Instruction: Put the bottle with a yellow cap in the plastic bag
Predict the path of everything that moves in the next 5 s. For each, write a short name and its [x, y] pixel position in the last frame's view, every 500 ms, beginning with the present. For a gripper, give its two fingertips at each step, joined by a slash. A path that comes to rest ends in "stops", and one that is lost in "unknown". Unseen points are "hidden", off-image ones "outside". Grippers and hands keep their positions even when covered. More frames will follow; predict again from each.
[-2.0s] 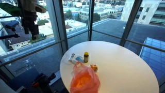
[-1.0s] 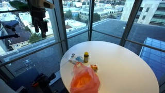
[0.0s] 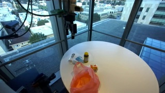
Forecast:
brown bottle with yellow cap: [86, 57] [86, 57] [86, 57] [86, 57] [86, 57] [86, 57] [86, 57] [86, 56] [86, 55] [86, 53] [85, 51]
gripper: [73, 39]/[68, 35] [75, 40]/[70, 36] [79, 40]/[74, 36] [86, 45]/[81, 41] [89, 51]/[84, 46] [89, 55]/[84, 51] [91, 56]/[86, 51] [90, 56]/[85, 52] [88, 55]/[85, 53] [88, 52]/[86, 50] [87, 48]/[85, 46]

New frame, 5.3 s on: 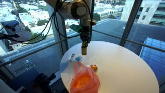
brown bottle with yellow cap: [84, 49] [82, 51] [82, 58] [83, 65] [86, 69] [91, 72] [98, 71] [107, 69] [107, 68] [104, 68] [103, 73]
orange-red plastic bag: [85, 80] [85, 80] [85, 80] [85, 80] [85, 80] [86, 80] [93, 79] [101, 79] [104, 79] stops
gripper: [86, 47]/[84, 45] [84, 48]/[82, 46] [83, 56]/[81, 53] [85, 63]/[83, 59] [88, 68]/[86, 63] [92, 72]/[90, 67] [101, 70]/[99, 65] [110, 68]/[108, 63] [112, 67]/[109, 62] [107, 67]/[105, 62] [105, 73]/[103, 68]

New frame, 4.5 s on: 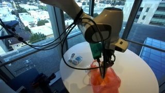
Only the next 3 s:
brown bottle with yellow cap: [104, 68] [103, 73] [102, 75] stops
gripper: [107, 67]/[105, 63] [105, 73]/[103, 68] [105, 77]/[103, 70] [106, 72]/[102, 62] [98, 61]/[93, 53] [88, 51]/[82, 45] [86, 48]/[80, 42]

